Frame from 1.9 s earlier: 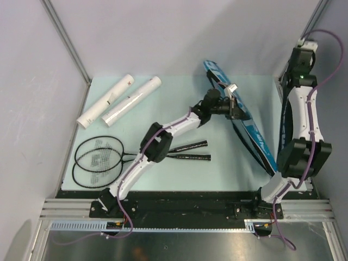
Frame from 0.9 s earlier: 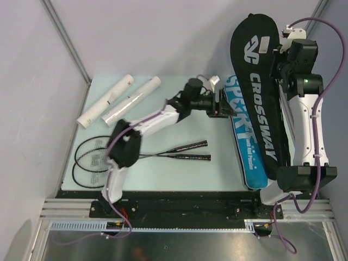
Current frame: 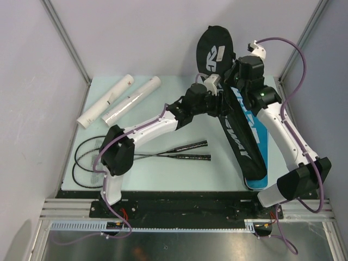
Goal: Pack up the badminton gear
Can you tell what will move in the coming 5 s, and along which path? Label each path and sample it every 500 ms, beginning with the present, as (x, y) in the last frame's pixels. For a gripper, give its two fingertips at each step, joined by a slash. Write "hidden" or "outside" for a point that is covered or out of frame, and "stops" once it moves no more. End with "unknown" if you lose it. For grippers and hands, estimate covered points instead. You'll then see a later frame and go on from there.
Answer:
black CROSSWAY racket cover: (231, 102) (235, 97) (228, 106) (216, 102) (212, 101) (210, 100) (206, 97) (200, 94) (193, 88) (184, 85) (184, 87)
robot's left gripper: (225, 108)/(232, 109) (235, 103)/(235, 103) (226, 107)/(226, 107) (212, 110)/(213, 110) (201, 104)/(211, 103) (194, 97)/(209, 95) (198, 91)/(203, 90) (191, 85)/(191, 85) (185, 84)/(185, 84) (175, 81)/(175, 81) (176, 83)/(176, 83)
robot's right gripper: (228, 73)/(228, 73) (228, 71)/(237, 74) (231, 99)/(247, 98) (223, 97)/(223, 97) (214, 97)/(214, 97) (215, 97)/(215, 97) (212, 95)/(212, 95) (212, 92)/(227, 89) (188, 138)/(198, 125) (178, 163)/(180, 152) (176, 164)/(179, 153)

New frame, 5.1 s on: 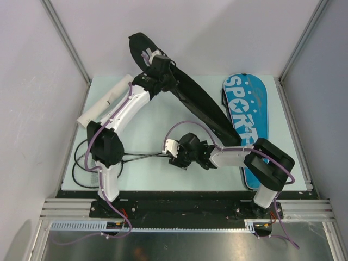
black CROSSWAY racket cover: (184, 87) (177, 82) (152, 69) (132, 65) (140, 70) (143, 71) (135, 68) (121, 65) (124, 71) (139, 80) (149, 83)
black badminton racket: (140, 155) (144, 152) (160, 144) (172, 139) (165, 146) (162, 150) (169, 140) (187, 127) (199, 115) (200, 106) (199, 106)
robot's left gripper: (176, 84)/(176, 84) (173, 85)/(173, 85) (150, 61)/(150, 61) (136, 65)/(136, 65) (143, 68)/(143, 68) (143, 71)/(143, 71) (134, 71)/(134, 71) (126, 66)/(126, 66) (125, 68)/(125, 68) (136, 73)/(136, 73) (138, 75)/(138, 75)
robot's right gripper: (176, 164)/(178, 153) (177, 160)/(177, 156) (190, 153)/(192, 149) (191, 158)/(193, 154) (185, 169)/(189, 163) (172, 162)/(176, 157) (182, 153)/(182, 153) (215, 142)/(215, 142) (228, 132)/(228, 132) (225, 127)/(225, 127) (227, 125)/(227, 125)

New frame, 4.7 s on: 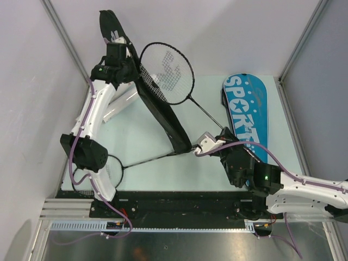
black CROSSWAY racket cover: (144, 83) (154, 84) (164, 86) (175, 87) (175, 92) (176, 100) (181, 105) (183, 109) (187, 109) (190, 107) (193, 106)
black badminton racket: (198, 104) (200, 108) (202, 112) (204, 116) (205, 120) (206, 122) (209, 122) (208, 128) (205, 130) (203, 123) (200, 117)
robot's left gripper: (138, 76)/(138, 76) (138, 76)/(138, 76) (145, 79)/(145, 79) (176, 89)/(176, 89) (182, 94)/(182, 94) (176, 101)/(176, 101) (175, 100)/(175, 100) (181, 105)/(182, 105) (186, 106)/(186, 106) (192, 102)/(192, 102) (191, 102)/(191, 102)
robot's right gripper: (225, 128)/(225, 128) (226, 125)/(226, 125) (225, 127)/(225, 127) (216, 119)/(216, 119) (223, 124)/(223, 124) (225, 131)/(225, 131) (231, 131)/(231, 131) (216, 145)/(216, 145) (209, 146)/(209, 146) (207, 124)/(207, 124) (203, 119)/(203, 119)

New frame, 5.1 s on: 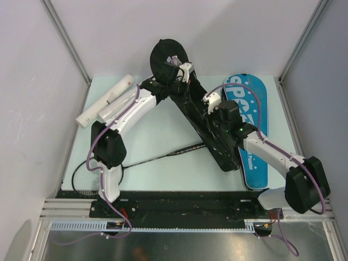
black CROSSWAY racket cover: (193, 105) (200, 112) (206, 120) (210, 131) (212, 135) (213, 136) (215, 128) (216, 122) (216, 123) (220, 120) (217, 117)
black badminton racket: (200, 116) (205, 113) (209, 118) (212, 133) (213, 137) (215, 138) (215, 132) (217, 125) (214, 126) (214, 123) (222, 119)
robot's left gripper: (192, 102)/(192, 102) (192, 105)/(193, 105) (198, 118)/(199, 118) (201, 130)/(201, 130) (201, 131)/(201, 131) (203, 131)/(203, 131) (206, 128)/(206, 128) (209, 124)/(209, 124) (204, 126)/(205, 126) (200, 127)/(206, 128) (204, 129)/(204, 129)
robot's right gripper: (203, 120)/(203, 120) (205, 116)/(205, 116) (203, 111)/(203, 111) (200, 110)/(200, 110) (203, 125)/(213, 121) (210, 141)/(218, 140) (207, 132)/(207, 132) (215, 123)/(215, 123) (210, 125)/(210, 125) (212, 121)/(212, 121) (220, 117)/(220, 117)

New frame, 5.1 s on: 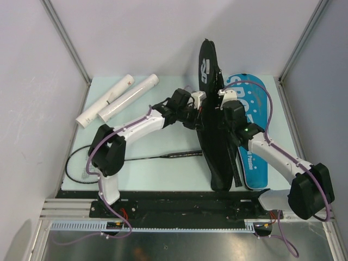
black CROSSWAY racket cover: (216, 117) (214, 117) (212, 120) (210, 128) (209, 132) (210, 132) (211, 132) (213, 131) (215, 134) stops
black badminton racket: (222, 119) (216, 119) (213, 122) (212, 129) (211, 133) (211, 133) (211, 134) (210, 133) (210, 138) stops
robot's left gripper: (204, 129)/(204, 129) (203, 131)/(203, 131) (203, 130)/(203, 130) (202, 131)/(202, 131) (202, 139)/(202, 139) (203, 139)/(203, 139) (203, 138)/(203, 138) (201, 133)/(207, 133) (195, 132)/(207, 133) (196, 130)/(206, 129) (198, 130)/(198, 130)
robot's right gripper: (220, 117)/(220, 117) (213, 118)/(213, 118) (212, 115)/(212, 115) (210, 116)/(210, 116) (213, 115)/(228, 114) (221, 137)/(233, 140) (220, 133)/(220, 133) (218, 133)/(218, 133) (222, 133)/(222, 133) stops

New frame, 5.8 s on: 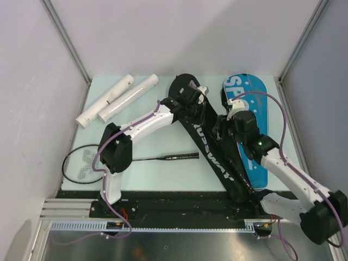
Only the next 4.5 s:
black CROSSWAY racket cover: (210, 136) (209, 137) (210, 135) (211, 132) (213, 129) (214, 125) (212, 123) (212, 126) (215, 131) (218, 137)
black badminton racket: (212, 134) (212, 135) (212, 134) (213, 133) (213, 130) (214, 126) (213, 124) (213, 126) (215, 132) (218, 138)
robot's left gripper: (204, 124)/(204, 124) (206, 125)/(206, 125) (206, 126)/(206, 126) (207, 121)/(207, 121) (202, 118)/(203, 118) (199, 128)/(208, 129) (207, 135)/(207, 135) (203, 133)/(203, 133) (203, 132)/(203, 132) (208, 133)/(208, 133)
robot's right gripper: (213, 130)/(222, 128) (214, 143)/(221, 142) (208, 142)/(208, 142) (210, 133)/(210, 133) (211, 126)/(211, 126) (210, 123)/(210, 123) (211, 121)/(211, 121) (208, 122)/(208, 122) (207, 121)/(207, 121) (211, 124)/(212, 124)

